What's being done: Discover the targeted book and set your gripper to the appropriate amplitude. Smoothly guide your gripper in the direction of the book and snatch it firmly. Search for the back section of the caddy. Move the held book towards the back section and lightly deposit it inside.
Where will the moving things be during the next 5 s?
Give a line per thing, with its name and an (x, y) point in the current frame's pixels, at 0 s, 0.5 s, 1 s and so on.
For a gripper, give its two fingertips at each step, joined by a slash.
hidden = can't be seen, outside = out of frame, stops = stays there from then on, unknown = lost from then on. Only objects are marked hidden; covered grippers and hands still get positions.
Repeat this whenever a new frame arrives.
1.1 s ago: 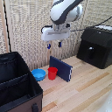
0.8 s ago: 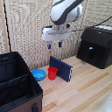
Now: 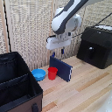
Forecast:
dark blue book: (60, 69) (60, 69) (61, 69) (61, 68) (61, 66) (60, 55) (60, 46) (61, 38) (63, 31) (59, 27) (52, 26)
white robot gripper with blue fingertips: (54, 56)/(63, 54) (54, 63)/(63, 60) (54, 65)/(61, 63) (57, 65)/(59, 64) (57, 62)/(59, 61) (57, 51)/(61, 50) (59, 40)/(63, 40) (62, 32)/(66, 33) (65, 26)/(68, 27) (61, 22)/(64, 23) (55, 21)/(58, 22)

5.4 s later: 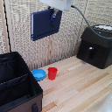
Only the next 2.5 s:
dark blue book: (46, 24) (32, 31) (19, 39) (13, 46) (7, 53) (2, 59)
white robot gripper with blue fingertips: (50, 20)/(52, 21) (37, 25)/(40, 27) (24, 33)/(27, 35) (18, 41)/(20, 43) (11, 49)/(13, 51) (6, 55)/(8, 57)

